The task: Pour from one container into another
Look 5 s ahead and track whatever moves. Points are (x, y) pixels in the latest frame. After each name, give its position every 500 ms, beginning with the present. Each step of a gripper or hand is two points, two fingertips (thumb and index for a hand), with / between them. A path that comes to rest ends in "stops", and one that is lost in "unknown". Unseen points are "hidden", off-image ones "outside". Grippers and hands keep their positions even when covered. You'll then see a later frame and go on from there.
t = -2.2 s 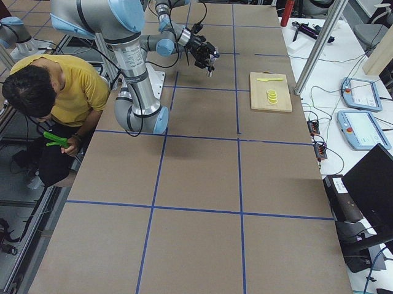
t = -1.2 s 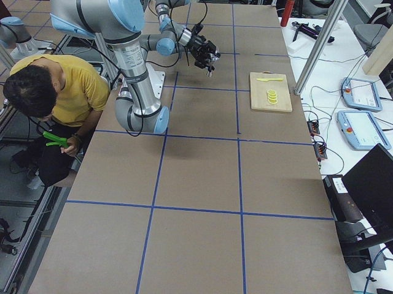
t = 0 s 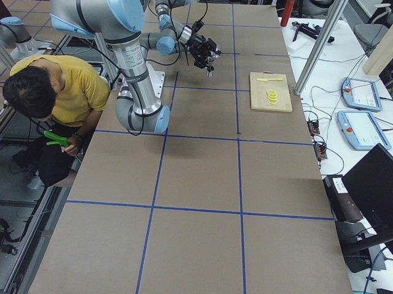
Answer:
clear glass cup: (216, 52) (216, 49) (216, 55) (217, 67) (218, 80) (218, 86) (218, 92) (217, 94) stops
steel jigger: (209, 69) (212, 66) (216, 60) (221, 50) (227, 40) (227, 33) (226, 27) (224, 26) (222, 29) stops
green-handled reacher tool: (69, 149) (69, 149) (69, 149) (68, 149) (68, 149) (62, 157) (56, 167) (46, 187) (34, 212) (28, 224) (22, 235)
hand on the left: outside outside outside outside (53, 111)/(55, 118) (51, 117)/(50, 125) (48, 125)/(44, 133) (48, 137)/(41, 144) (48, 153)/(41, 156) (29, 179)/(22, 182) (9, 205)/(4, 208)
hand on the right: (64, 142)/(62, 151) (64, 142)/(62, 151) (64, 142)/(62, 151) (63, 142)/(62, 151) (63, 142)/(61, 151) (54, 141)/(53, 149) (44, 140)/(44, 147) outside outside outside (47, 209)/(58, 203)
robot's left gripper: (212, 72)/(209, 74) (214, 71)/(211, 72) (221, 65)/(219, 66) (230, 53)/(229, 54) (230, 44)/(229, 45) (228, 36)/(227, 37) (226, 31)/(225, 32) (226, 29)/(226, 30) (223, 34)/(223, 35) stops
robot's right gripper: (216, 58)/(221, 55) (217, 54)/(221, 53) (218, 55)/(220, 57) (220, 65)/(222, 69) (221, 84)/(222, 89) (220, 95)/(221, 101) (219, 97)/(220, 103) stops

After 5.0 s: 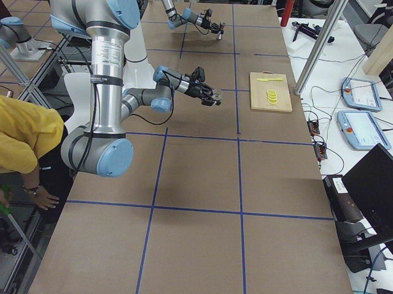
clear glass cup: (217, 95) (217, 99) (217, 103) (217, 108) (217, 114) (214, 120) (211, 126) (208, 132) (206, 135) stops
robot's left gripper: (221, 36)/(221, 37) (221, 36)/(221, 38) (219, 33)/(219, 38) (217, 29)/(216, 34) (216, 24)/(214, 29) (216, 22)/(213, 27) (220, 18)/(217, 23) (223, 15)/(221, 21) (225, 13)/(222, 18) stops
robot's right gripper: (219, 98)/(220, 104) (219, 99)/(220, 105) (219, 102)/(220, 108) (219, 112)/(220, 118) (219, 116)/(219, 122) (218, 123)/(219, 129) (214, 127)/(214, 133) (210, 133)/(209, 140) (208, 137)/(208, 143) stops

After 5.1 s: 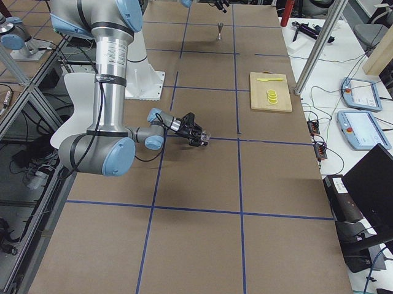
robot's left gripper: (227, 11)/(224, 17) (227, 11)/(224, 16) (227, 11)/(224, 16) (226, 11)/(223, 17) (230, 8)/(227, 14) (233, 1)/(230, 7) outside/(229, 1) outside outside outside outside
robot's right gripper: (208, 138)/(207, 145) (207, 133)/(206, 146) (206, 127)/(206, 140) (205, 121)/(206, 134) (216, 124)/(218, 137) (227, 134)/(230, 148) (222, 162)/(230, 177) (206, 183)/(215, 202) (206, 178)/(215, 197) stops

